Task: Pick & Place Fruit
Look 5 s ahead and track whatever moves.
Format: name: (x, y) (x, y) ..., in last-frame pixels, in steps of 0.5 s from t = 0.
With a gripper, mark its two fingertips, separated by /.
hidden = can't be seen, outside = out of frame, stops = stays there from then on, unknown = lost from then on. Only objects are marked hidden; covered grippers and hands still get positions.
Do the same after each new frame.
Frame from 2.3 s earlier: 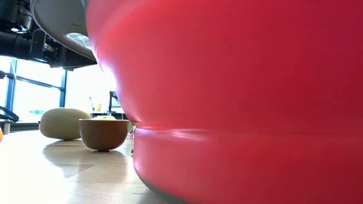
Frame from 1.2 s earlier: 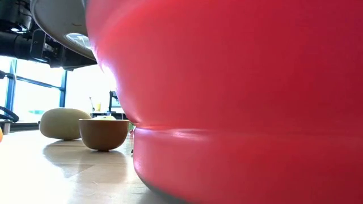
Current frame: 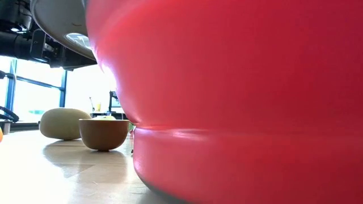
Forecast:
robot's right gripper: (277, 64)/(277, 64) (276, 64)/(276, 64) (276, 63)/(276, 63) (276, 63)/(276, 63) (276, 63)/(276, 63) (276, 50)/(276, 50) (273, 51)/(273, 51) (265, 37)/(265, 37) (247, 17)/(247, 17) outside outside

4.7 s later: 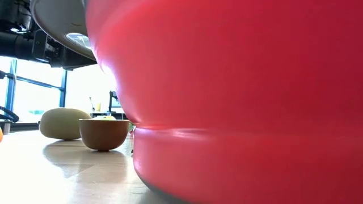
red collapsible colander: (250, 91) (250, 91) (250, 91) (250, 91) (250, 91) (250, 91) (250, 91) (250, 91) (250, 91) (250, 91) (254, 71)
robot's right gripper: outside outside outside outside (271, 8)/(276, 49) (283, 32)/(286, 68) (282, 72)/(285, 97) (297, 80)/(296, 106) (294, 93)/(293, 113) (294, 100)/(293, 107) (295, 100)/(295, 101)

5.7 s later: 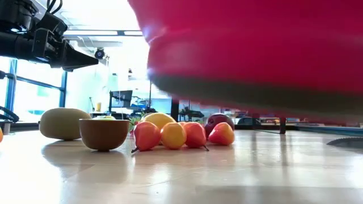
red collapsible colander: (261, 42) (217, 12) (212, 6) (209, 13) (207, 35) (212, 48) (219, 59) (224, 68) (221, 69) stops
robot's right gripper: (273, 52)/(274, 53) (246, 15)/(246, 16) (239, 12)/(240, 13) (230, 8)/(231, 8) (227, 37)/(227, 37) (241, 64)/(242, 65) (246, 66)/(246, 66) (247, 71)/(247, 71) (240, 76)/(241, 76) (240, 77)/(242, 78) (240, 59)/(247, 64)

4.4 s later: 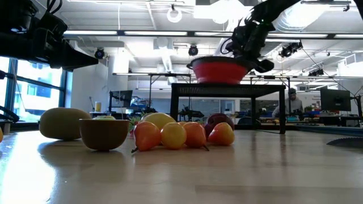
robot's right gripper: (240, 78)/(241, 79) (239, 65)/(246, 70) (248, 22)/(251, 27) outside/(259, 2) (255, 18)/(255, 18) (265, 15)/(265, 15) outside outside (331, 19)/(331, 20) outside outside

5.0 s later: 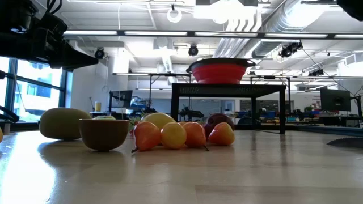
black serrated knife: (354, 143) (354, 143) (354, 143) (354, 143) (354, 143) (354, 143) (353, 143) (349, 140) (341, 104) (327, 56) (308, 49)
robot's right gripper: outside outside outside outside outside outside outside outside outside outside (338, 44)/(342, 46)

